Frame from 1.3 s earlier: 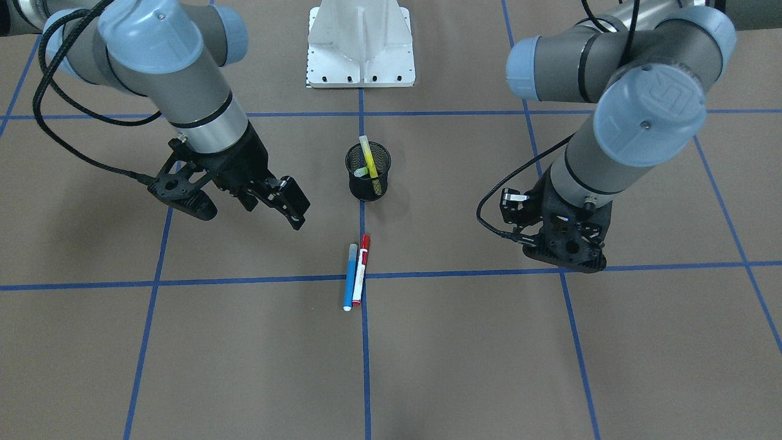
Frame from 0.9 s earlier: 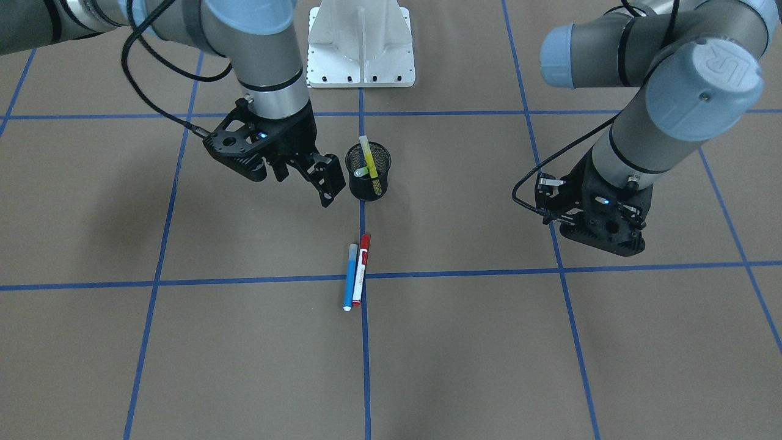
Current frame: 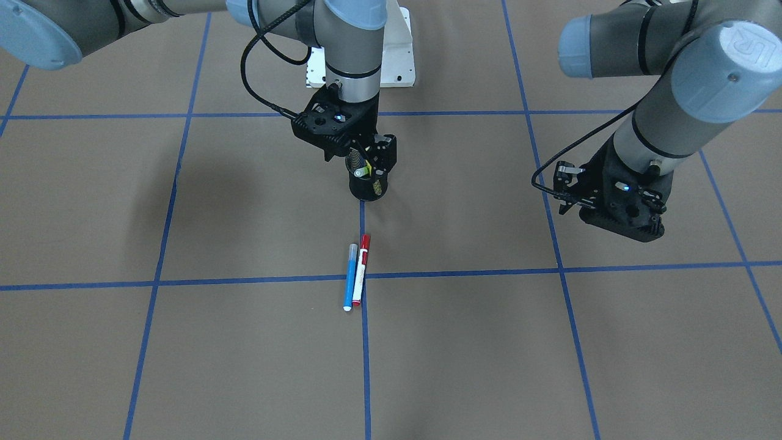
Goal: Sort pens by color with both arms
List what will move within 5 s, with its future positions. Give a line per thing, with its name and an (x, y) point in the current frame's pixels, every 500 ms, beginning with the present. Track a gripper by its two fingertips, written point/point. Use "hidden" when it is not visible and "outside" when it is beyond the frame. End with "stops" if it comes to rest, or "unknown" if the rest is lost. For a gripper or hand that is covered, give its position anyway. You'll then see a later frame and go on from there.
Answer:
robot's left gripper: (587, 218)/(562, 210) (587, 217)/(562, 209) (588, 217)/(563, 209) (588, 217)/(564, 209) (589, 218)/(564, 209) (595, 219)/(563, 208) (605, 220)/(557, 203) stops
robot's right gripper: (374, 179)/(332, 161) (377, 174)/(335, 160) (375, 171)/(341, 160) (369, 172)/(341, 164) (368, 173)/(343, 166) (372, 176)/(349, 170) (372, 177)/(348, 171) (367, 179)/(349, 175) (366, 179)/(350, 175) stops

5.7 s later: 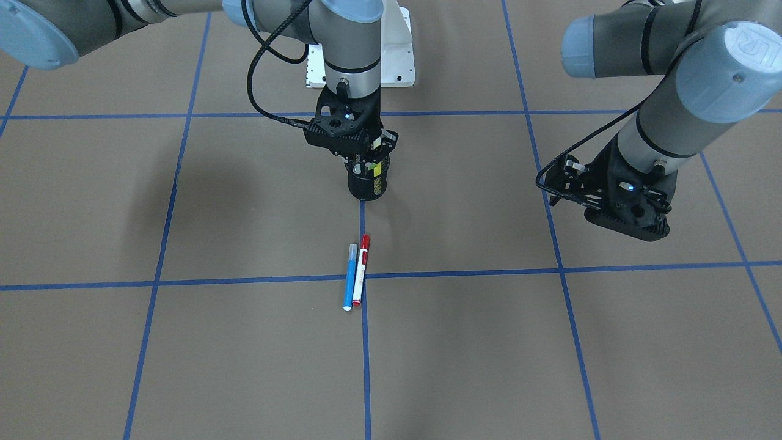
green highlighter pen: (364, 174) hidden hidden hidden hidden hidden hidden hidden (412, 276) (429, 276) (442, 276)
robot's left gripper: (608, 220)/(554, 202) (607, 220)/(553, 202) (607, 220)/(554, 203) (610, 220)/(556, 203) (611, 220)/(558, 204) (613, 220)/(559, 204) (612, 219)/(558, 204) (611, 219)/(558, 204) (609, 219)/(555, 204) (571, 210)/(518, 202) (513, 185)/(461, 190)
robot's right gripper: (362, 174)/(353, 173) (356, 182)/(346, 182) (365, 208)/(355, 208) (373, 231)/(363, 232) (385, 254)/(376, 255) (387, 262)/(377, 263) (388, 267)/(379, 269) (391, 265)/(379, 267) (398, 263)/(370, 268) (342, 258)/(294, 266) (252, 249)/(196, 253)

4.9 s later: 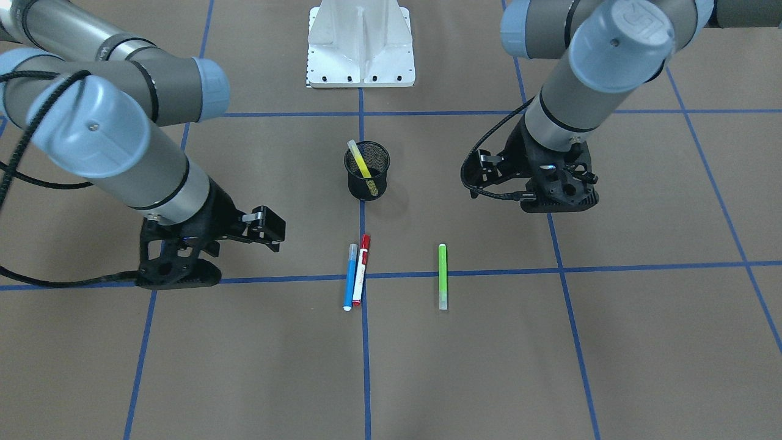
robot's left gripper: (526, 193)/(475, 194) (474, 164)/(426, 176) (443, 147)/(400, 168) (413, 146)/(372, 167) (389, 152)/(349, 170) (378, 149)/(343, 165) (370, 140)/(337, 154) (367, 141)/(340, 151) (366, 143)/(343, 151) stops
robot's right gripper: (275, 247)/(221, 252) (191, 260)/(133, 265) (166, 261)/(107, 267) (168, 252)/(108, 259) (171, 251)/(111, 258) (179, 250)/(120, 257) (183, 251)/(124, 258) (187, 250)/(129, 257) (189, 249)/(131, 256) stops

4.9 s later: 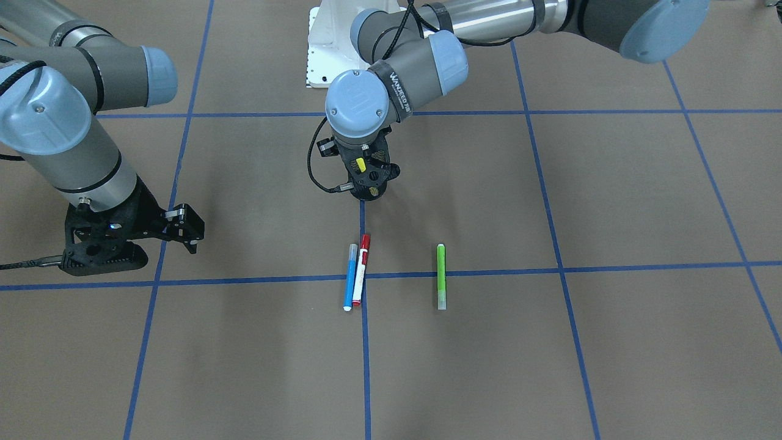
yellow highlighter pen: (363, 167) (363, 167) (364, 166) (368, 165) (391, 176) (414, 187) (442, 227) (470, 274) (476, 290) (465, 283) (453, 275)
robot's left gripper: (360, 144)/(347, 149) (359, 146)/(351, 148) (360, 146)/(352, 148) (362, 137)/(354, 139) (367, 118)/(358, 121) (407, 140)/(397, 141) (468, 192)/(458, 192) (485, 257)/(476, 256) (484, 261)/(476, 261) (473, 254)/(464, 254) (460, 246)/(452, 246)

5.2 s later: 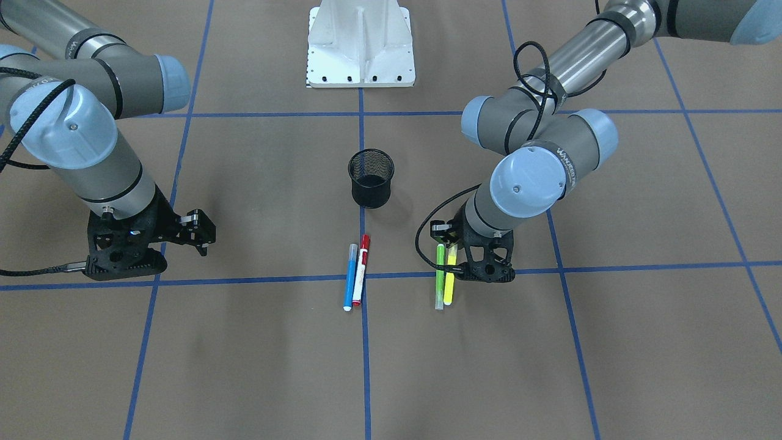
green highlighter pen: (440, 276) (432, 273) (424, 270) stops
yellow highlighter pen: (450, 273) (437, 266) (425, 260) (431, 261) (445, 265) stops
robot's left gripper: (457, 245)/(449, 244) (440, 237)/(432, 237) (425, 229)/(417, 229) (445, 237)/(437, 236) (457, 239)/(449, 238) (461, 239)/(451, 237) (465, 238)/(444, 236) (491, 238)/(447, 233) (594, 246)/(543, 236) (745, 255)/(686, 237) outside
robot's right gripper: (203, 252)/(147, 259) (201, 254)/(145, 261) (200, 259)/(143, 266) (200, 261)/(144, 267) (200, 261)/(144, 268) (200, 262)/(144, 269) (200, 262)/(144, 269) (197, 266)/(140, 273) (136, 286)/(74, 295) (35, 303)/outside outside

